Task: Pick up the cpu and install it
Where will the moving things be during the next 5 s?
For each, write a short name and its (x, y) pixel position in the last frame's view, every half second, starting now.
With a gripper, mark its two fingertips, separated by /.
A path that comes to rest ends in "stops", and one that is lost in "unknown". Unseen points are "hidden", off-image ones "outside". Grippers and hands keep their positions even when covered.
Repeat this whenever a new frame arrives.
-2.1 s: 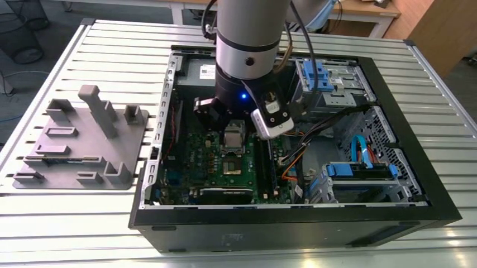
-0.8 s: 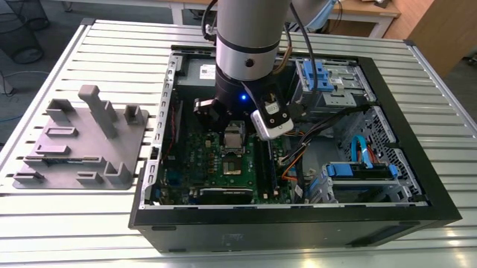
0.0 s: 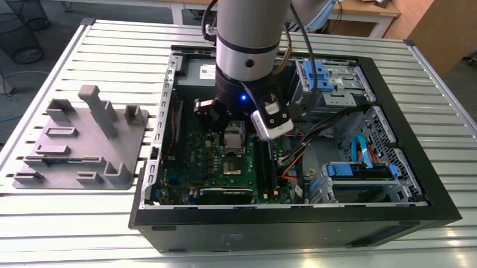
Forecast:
square silver CPU: (233, 140) (232, 143) (232, 146) (232, 147) (231, 149) (231, 150) (231, 151) stops
gripper: (246, 146)/(226, 146) (246, 147)/(226, 148) (245, 150)/(226, 150) (244, 152)/(225, 153) (244, 155)/(225, 155) (244, 155)/(225, 155) stops

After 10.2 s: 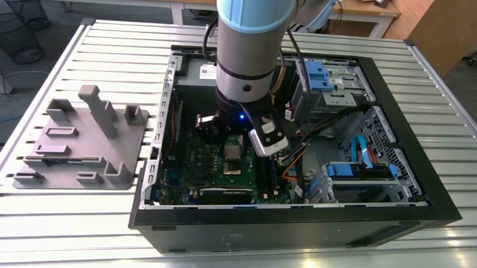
square silver CPU: (233, 152) (233, 156) (233, 159) (233, 162) stops
gripper: (245, 157)/(226, 157) (245, 160)/(226, 160) (245, 164)/(226, 165) (245, 167)/(227, 168) stops

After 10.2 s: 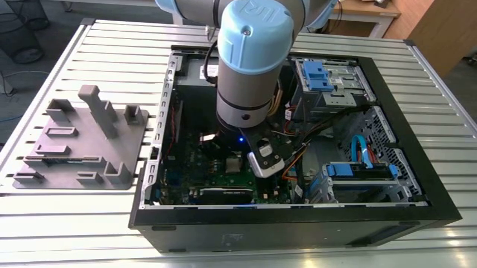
square silver CPU: (233, 165) (233, 165) (232, 165) (232, 165) (231, 165) (230, 167) (229, 169) (229, 171) stops

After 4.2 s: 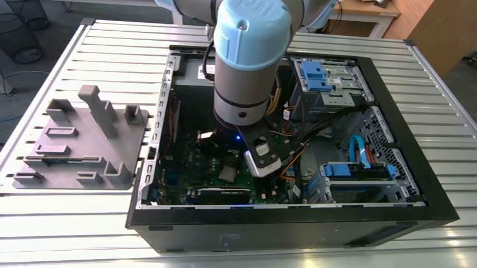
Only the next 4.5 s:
gripper: (242, 168)/(226, 168) (241, 170)/(226, 170) (240, 172)/(225, 172) (240, 173)/(225, 171) (241, 174)/(225, 173) (241, 176)/(225, 174) stops

